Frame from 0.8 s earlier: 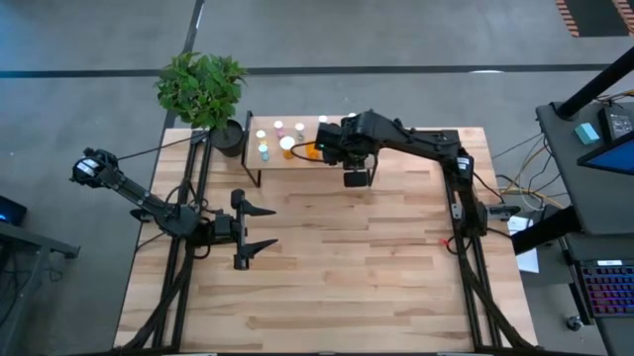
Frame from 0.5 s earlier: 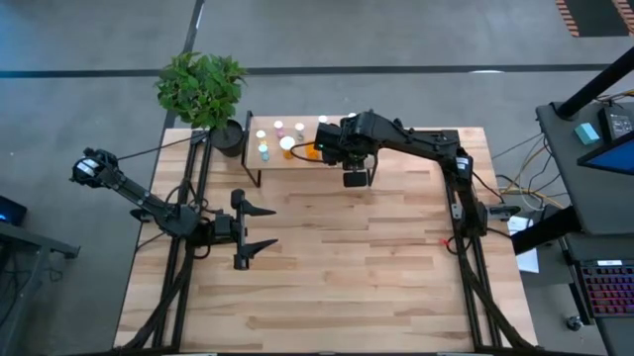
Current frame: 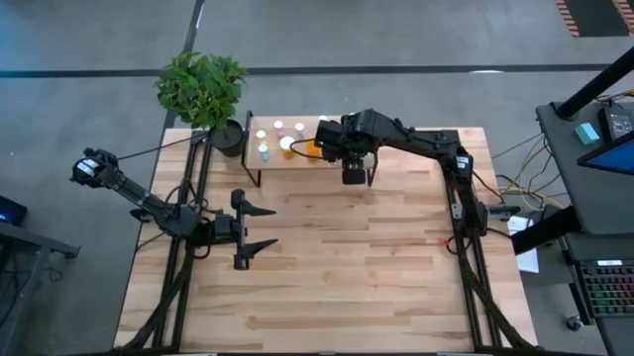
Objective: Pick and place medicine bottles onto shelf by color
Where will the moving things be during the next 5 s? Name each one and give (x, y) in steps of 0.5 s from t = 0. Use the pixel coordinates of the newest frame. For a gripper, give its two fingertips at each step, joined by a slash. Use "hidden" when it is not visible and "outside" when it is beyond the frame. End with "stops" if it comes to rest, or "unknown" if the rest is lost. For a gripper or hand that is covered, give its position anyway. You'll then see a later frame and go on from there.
robot's left gripper: (276, 214)/(278, 239) (276, 214)/(278, 239) (276, 214)/(278, 239) (276, 214)/(278, 239) (276, 214)/(278, 239) (276, 214)/(278, 239) (276, 214)/(278, 239) (276, 214)/(278, 239) (276, 215)/(278, 240) (276, 219)/(277, 243) (254, 210)/(255, 219)
robot's right gripper: (350, 160)/(349, 149) (350, 155)/(350, 144) (350, 157)/(350, 146) (351, 159)/(352, 148) (344, 182)/(344, 181) (348, 167)/(348, 167) (348, 162)/(348, 162) (347, 161)/(347, 161) (343, 190)/(343, 190) (353, 218)/(353, 218) (374, 204)/(374, 204)

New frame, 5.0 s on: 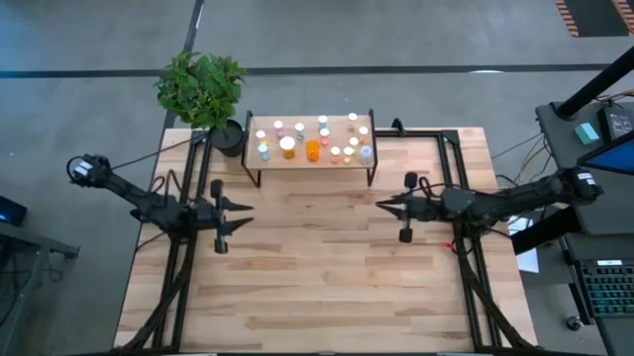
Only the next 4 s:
robot's left gripper: (254, 210)/(255, 219) (245, 208)/(246, 209) (246, 209)/(246, 210) (248, 211)/(249, 212) stops
robot's right gripper: (374, 204)/(374, 204) (394, 198)/(394, 198) (400, 184)/(400, 184) (401, 187)/(401, 187) (398, 200)/(398, 200) stops

